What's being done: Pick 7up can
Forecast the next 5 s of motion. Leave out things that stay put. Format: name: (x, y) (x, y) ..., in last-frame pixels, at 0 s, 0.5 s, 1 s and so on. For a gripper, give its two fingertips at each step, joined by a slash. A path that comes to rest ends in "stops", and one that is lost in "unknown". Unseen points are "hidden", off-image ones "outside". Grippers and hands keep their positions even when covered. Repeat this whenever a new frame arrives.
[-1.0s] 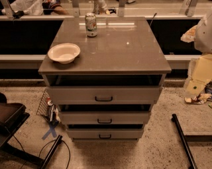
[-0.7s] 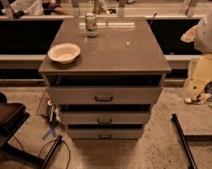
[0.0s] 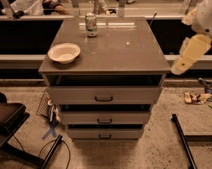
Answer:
robot gripper: (174, 71)/(183, 21) (155, 51)/(174, 14) (134, 38)/(159, 12) (130, 32)/(158, 5) (123, 31)/(150, 5) (103, 26)/(128, 5) (89, 25)/(111, 8) (81, 25)/(100, 10) (78, 26)/(94, 8) (79, 26)/(88, 7) (78, 25)/(82, 6)

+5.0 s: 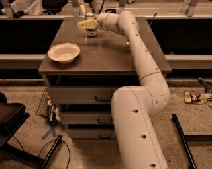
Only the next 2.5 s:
7up can: (91, 25) (89, 25) (87, 26) (86, 26) (86, 23) (86, 20)
robot gripper: (78, 25)/(82, 6) (79, 22)/(84, 13) (79, 21)/(84, 16) (79, 20)/(83, 16) (78, 17)/(83, 13) (78, 15)/(83, 10)

